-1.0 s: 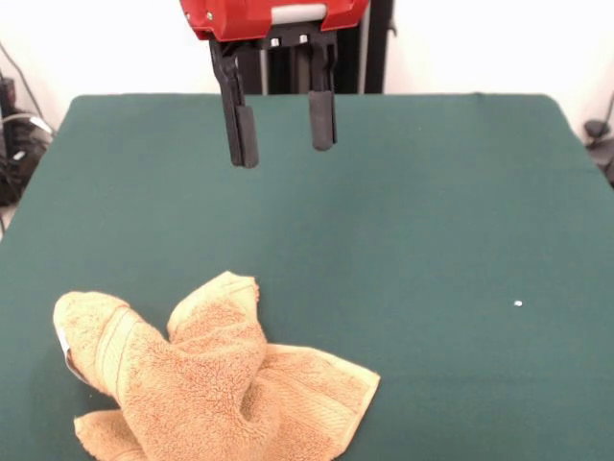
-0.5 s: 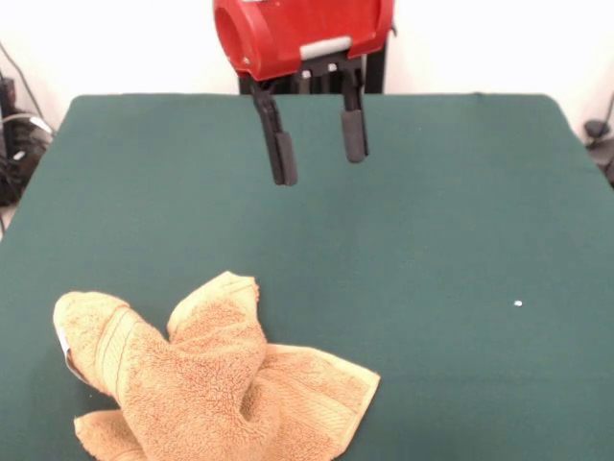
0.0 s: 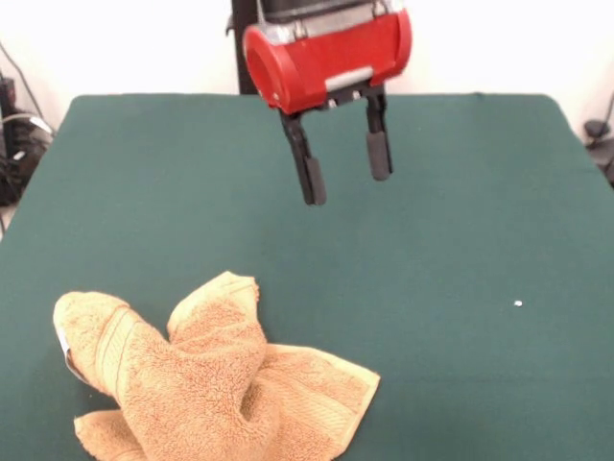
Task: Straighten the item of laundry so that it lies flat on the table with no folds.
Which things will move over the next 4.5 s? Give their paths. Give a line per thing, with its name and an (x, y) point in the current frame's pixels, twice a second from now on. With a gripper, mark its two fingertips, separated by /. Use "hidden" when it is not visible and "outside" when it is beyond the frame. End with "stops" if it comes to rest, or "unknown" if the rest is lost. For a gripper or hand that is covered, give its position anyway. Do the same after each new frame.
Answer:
gripper: (318, 203)/(381, 179) (363, 224)/(421, 196) (441, 194)/(494, 165) (522, 165)/(570, 133) outside outside outside outside outside outside

